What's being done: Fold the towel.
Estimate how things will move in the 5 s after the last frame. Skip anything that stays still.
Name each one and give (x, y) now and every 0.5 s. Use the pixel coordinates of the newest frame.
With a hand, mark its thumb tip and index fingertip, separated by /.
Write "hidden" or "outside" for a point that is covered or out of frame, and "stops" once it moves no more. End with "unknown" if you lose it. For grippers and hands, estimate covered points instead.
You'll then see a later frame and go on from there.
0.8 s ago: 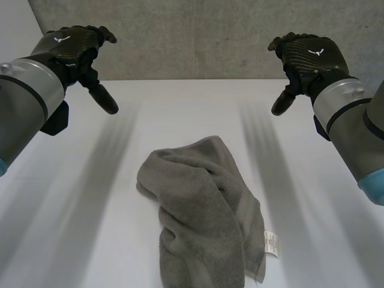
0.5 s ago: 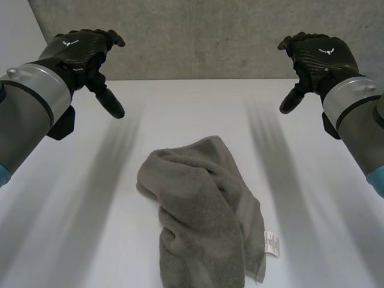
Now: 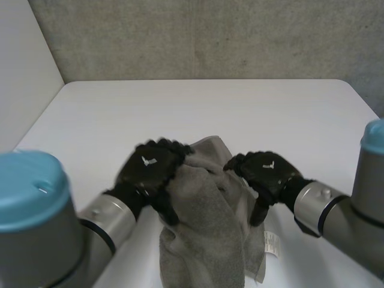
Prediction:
gray towel: (205, 215) (203, 190) (201, 170) (201, 170) (201, 169) (201, 164) (198, 161) (199, 162) (200, 163) (208, 152) (207, 168)
left robot hand: (173, 221)/(191, 151) (150, 189)/(165, 124) (124, 164)/(137, 102) (128, 205)/(147, 158) (150, 212)/(160, 172) (158, 197)/(165, 159) (167, 175)/(170, 136) (171, 184)/(174, 144) (161, 176)/(167, 155) (139, 130)/(142, 115) (129, 169)/(139, 146)
right robot hand: (255, 223)/(226, 168) (281, 189)/(262, 142) (304, 168)/(288, 126) (305, 194)/(285, 159) (306, 190)/(290, 163) (312, 179)/(294, 161) (314, 177)/(301, 161) (313, 175)/(301, 159) (310, 176)/(298, 160) (324, 139)/(314, 122) (314, 156)/(300, 143)

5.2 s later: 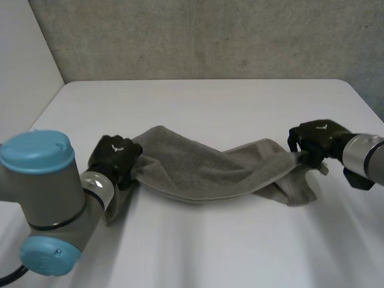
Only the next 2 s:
gray towel: (207, 174) (206, 177) (206, 175) (203, 162) (200, 148)
left robot hand: (125, 185)/(138, 158) (125, 192)/(140, 163) (123, 190)/(135, 165) (119, 186)/(132, 159) (116, 183)/(130, 152)
right robot hand: (310, 163)/(294, 151) (305, 172)/(293, 160) (303, 169)/(290, 157) stops

